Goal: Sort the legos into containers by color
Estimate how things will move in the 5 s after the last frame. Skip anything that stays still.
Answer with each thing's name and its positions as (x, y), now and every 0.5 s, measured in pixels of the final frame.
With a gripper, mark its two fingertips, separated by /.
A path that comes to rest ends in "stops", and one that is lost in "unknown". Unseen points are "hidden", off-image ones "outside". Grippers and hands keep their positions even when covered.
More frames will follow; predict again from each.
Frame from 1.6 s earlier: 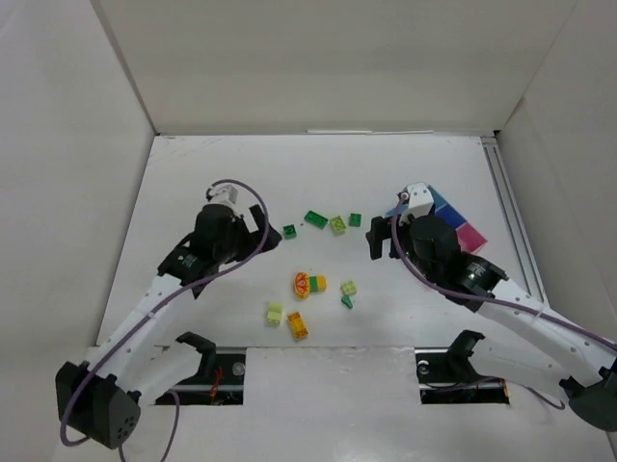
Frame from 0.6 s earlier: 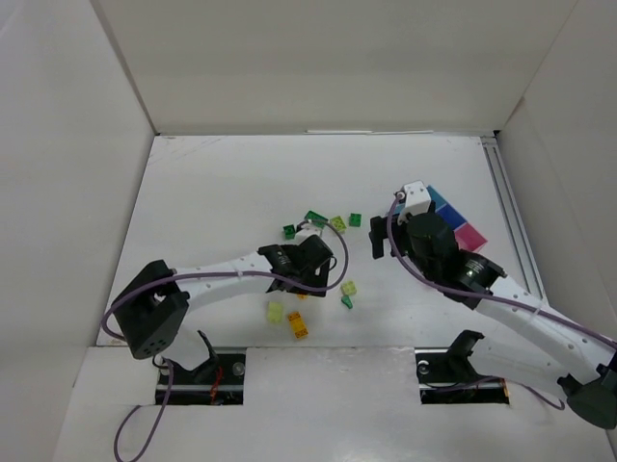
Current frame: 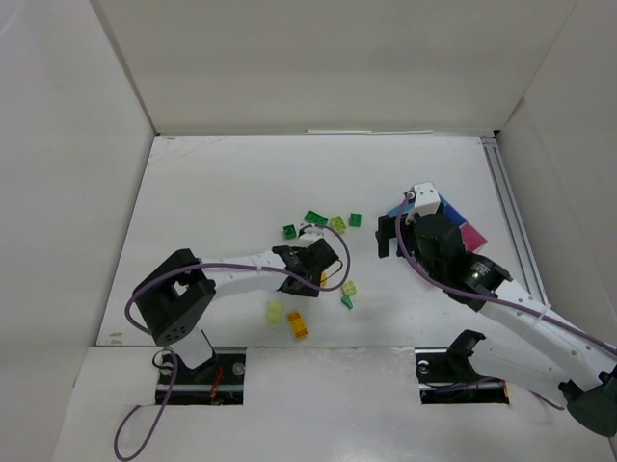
dark green square brick: hidden hidden hidden hidden hidden (314, 186) (320, 189) (328, 193) (336, 197) (349, 198) (367, 199)
yellow-orange square brick: (322, 279) (335, 250) (348, 221) (351, 205) (372, 197) (395, 190) hidden (414, 220) stops
robot's left gripper: (297, 288)/(309, 291) (305, 264)/(317, 267) (327, 220)/(340, 224) (326, 209)/(339, 214) (324, 209)/(337, 214) (296, 195)/(308, 197) (301, 199)/(314, 201) (312, 203)/(324, 207) (318, 203)/(330, 208) (325, 205)/(336, 211) (314, 196)/(326, 198)
robot's right gripper: (377, 231)/(412, 223) (370, 235)/(398, 226) (345, 230)/(362, 216) (342, 213)/(352, 204) (345, 207)/(350, 202) (383, 194)/(389, 192) (410, 195)/(420, 196) (406, 197)/(426, 198) (349, 200)/(363, 189) (336, 200)/(343, 194) (363, 193)/(368, 190)

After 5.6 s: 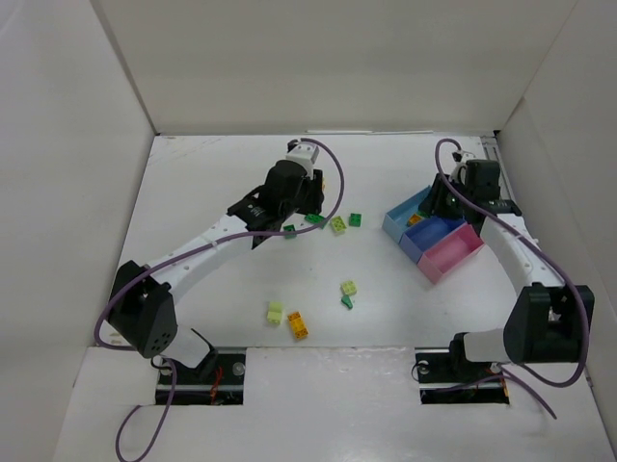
rounded yellow-orange printed lego: (319, 186) (325, 188) (340, 196) (367, 191) (404, 181) (420, 195) (419, 199) (410, 218) hidden hidden hidden
dark green square brick: (425, 212) (434, 224) (429, 235) (425, 243) (425, 243) (425, 243) (425, 243) (425, 243) (425, 243) (425, 243) hidden
yellow-orange square brick: (414, 220) (414, 220) (414, 220) (414, 220) (414, 220) (414, 220) (417, 215) (424, 204) (423, 204) (422, 203) hidden
robot's left gripper: (309, 193)/(321, 196) (315, 197)/(327, 201) (324, 202)/(335, 208) (346, 210)/(354, 219) (394, 183)/(402, 192) (409, 203)/(415, 211) (405, 206)/(415, 215) (388, 206)/(409, 226) (272, 171)/(305, 169) (250, 210)/(282, 201) (227, 215)/(257, 201)
robot's right gripper: (420, 206)/(430, 208) (429, 220)/(440, 223) (415, 218)/(437, 221) (369, 200)/(387, 190) (465, 187)/(498, 197) (475, 200)/(509, 213) (475, 203)/(509, 216) (468, 202)/(503, 213) (370, 203)/(398, 192) (310, 217)/(325, 196) (308, 222)/(317, 206)

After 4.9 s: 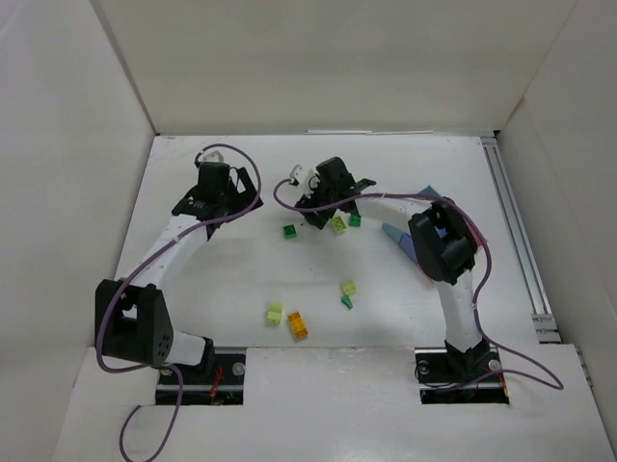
long dark green brick: hidden (319, 218) hidden hidden (449, 241) (445, 257) stops
robot's left gripper: (229, 215)/(259, 201) (224, 215)/(254, 200) (226, 214)/(256, 199) (241, 216)/(272, 204) (256, 223)/(287, 215) (266, 229)/(296, 224) (277, 230)/(298, 227) (287, 230)/(297, 229) (332, 215)/(342, 217) (429, 226)/(437, 232) (452, 238)/(460, 245)
robot's right gripper: (309, 222)/(319, 204) (310, 220)/(315, 212) (315, 212)/(320, 204) (421, 207)/(432, 208) (453, 234)/(464, 239) (446, 232)/(471, 245) (450, 226)/(477, 239) (451, 227)/(478, 241) (462, 221)/(491, 234) (499, 213)/(531, 232) (505, 219)/(539, 239)

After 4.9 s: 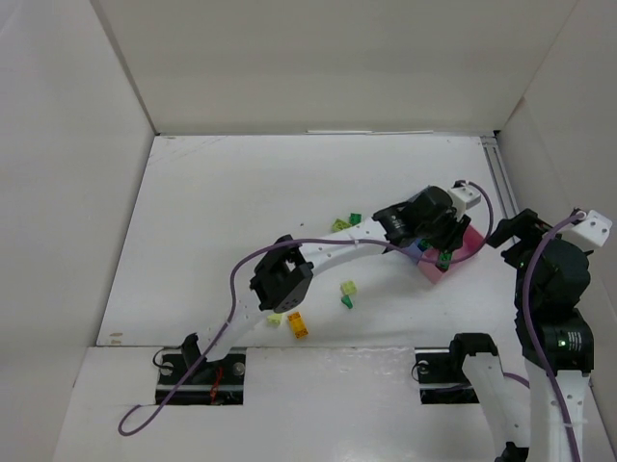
lime green brick: (340, 227) hidden hidden (340, 227) hidden (343, 220) (340, 209) stops
robot's left gripper: (453, 237)/(461, 244) (440, 236)/(462, 254) (339, 212)/(371, 224) (265, 246)/(300, 238) (254, 256)/(288, 244) (253, 252)/(288, 240) (251, 250)/(287, 238) (248, 250)/(284, 237) (248, 247)/(284, 235) (254, 245)/(290, 233) (263, 250)/(298, 240)
robot's right gripper: (505, 218)/(539, 239) (504, 219)/(538, 239) (467, 212)/(501, 222) (364, 223)/(392, 214) (352, 247)/(376, 236) (347, 227)/(368, 220) (345, 217)/(365, 212) (350, 213)/(370, 209) (353, 208)/(363, 206) (373, 208)/(384, 205) (447, 252)/(459, 256)

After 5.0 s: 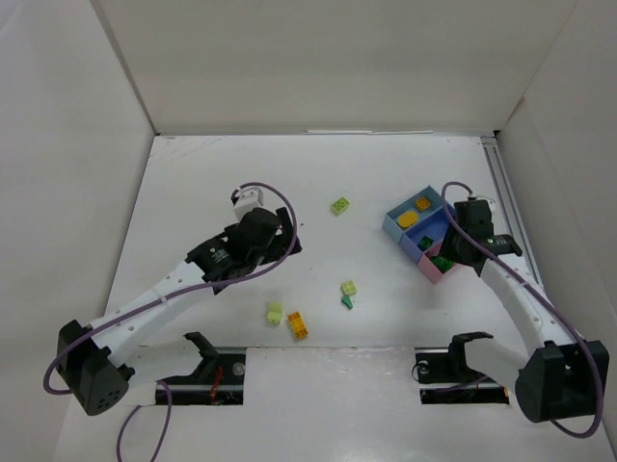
small green sloped lego: (346, 301) (346, 301) (346, 301) hidden hidden hidden hidden hidden (442, 252) stops
robot's left gripper: (263, 249)/(298, 239) (260, 258)/(294, 247) (259, 262)/(293, 250) (255, 276)/(287, 262) (250, 280)/(282, 264) (251, 282)/(283, 266) (253, 290)/(285, 275) (254, 293)/(286, 278) (253, 308)/(286, 295) (256, 312)/(286, 302) (262, 314)/(279, 309)
robot's right gripper: (445, 251)/(457, 255) (440, 248)/(461, 253) (360, 278)/(379, 267) (345, 306)/(359, 296) (342, 300)/(347, 296) (358, 273)/(364, 270) (443, 239)/(450, 240) (447, 243)/(460, 245) (442, 238)/(463, 243) (435, 238)/(457, 241) (434, 239)/(457, 242)

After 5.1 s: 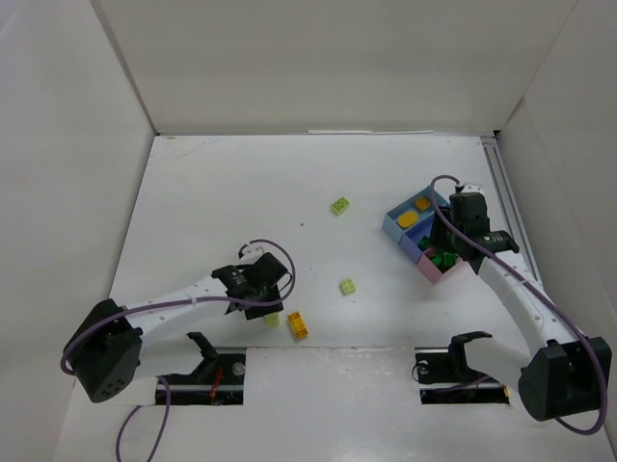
pale lime stepped brick: (272, 315) (283, 297) (319, 266) (341, 235) (334, 186) (335, 184) (335, 189) stops
robot's left gripper: (265, 312)/(277, 309) (274, 292)/(284, 289) (320, 254)/(327, 259) (347, 231)/(351, 239) (333, 175)/(338, 179) (337, 173)/(338, 178) (337, 179)/(338, 183) (336, 186)/(337, 189) (329, 178)/(331, 183) (334, 180)/(336, 186) (334, 179)/(336, 185)
robot's right gripper: (434, 239)/(457, 242) (430, 238)/(452, 240) (422, 223)/(444, 221) (415, 222)/(436, 218) (381, 209)/(395, 196) (350, 198)/(350, 183) (341, 193)/(342, 176) (333, 195)/(335, 180) (339, 196)/(341, 178) (334, 201)/(335, 183) (332, 199)/(332, 188)

